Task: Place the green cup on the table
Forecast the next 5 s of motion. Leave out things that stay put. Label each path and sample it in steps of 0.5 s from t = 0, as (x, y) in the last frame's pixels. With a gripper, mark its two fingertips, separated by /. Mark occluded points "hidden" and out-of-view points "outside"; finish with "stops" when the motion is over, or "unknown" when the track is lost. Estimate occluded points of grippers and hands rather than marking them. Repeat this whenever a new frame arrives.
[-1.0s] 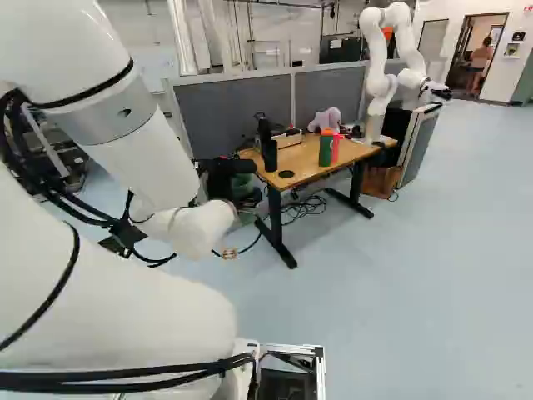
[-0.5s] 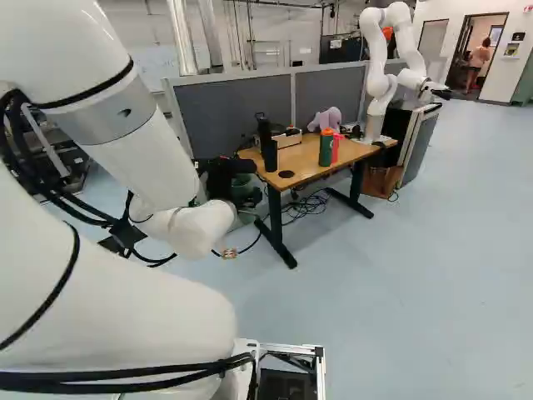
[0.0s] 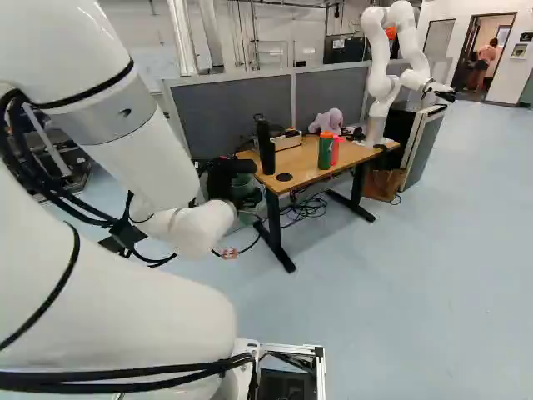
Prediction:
green cup: (244, 199) (244, 199) (251, 195) (262, 188) (266, 182) (269, 176) (274, 171) (277, 165) (276, 162) (273, 163) (273, 167)
left gripper: (238, 188)/(259, 194) (238, 188)/(259, 194) (245, 183)/(266, 190) (257, 177)/(277, 183) (261, 171)/(281, 177) (264, 165)/(282, 171) (270, 160)/(287, 165) (272, 155)/(289, 159) (272, 152)/(288, 156) (269, 153)/(286, 158) (268, 157)/(289, 163)
right gripper: (457, 94)/(453, 101) (463, 101)/(453, 106) (467, 104)/(456, 110) stops

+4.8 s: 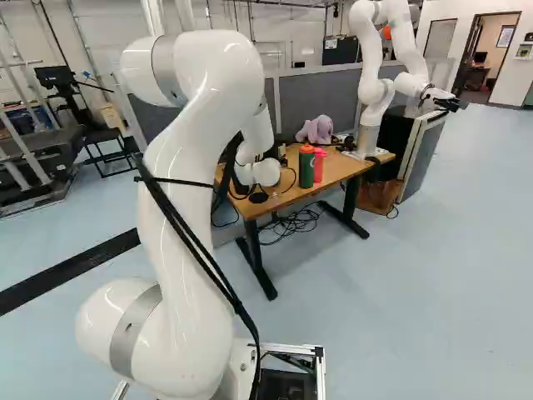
left gripper: (269, 157)/(286, 162) (266, 158)/(293, 165) (266, 153)/(293, 160) (266, 148)/(293, 154) (266, 144)/(293, 150) (266, 146)/(294, 152) (267, 150)/(296, 156) (269, 154)/(297, 160) (267, 156)/(296, 163) (261, 159)/(291, 166) (252, 168)/(282, 175)

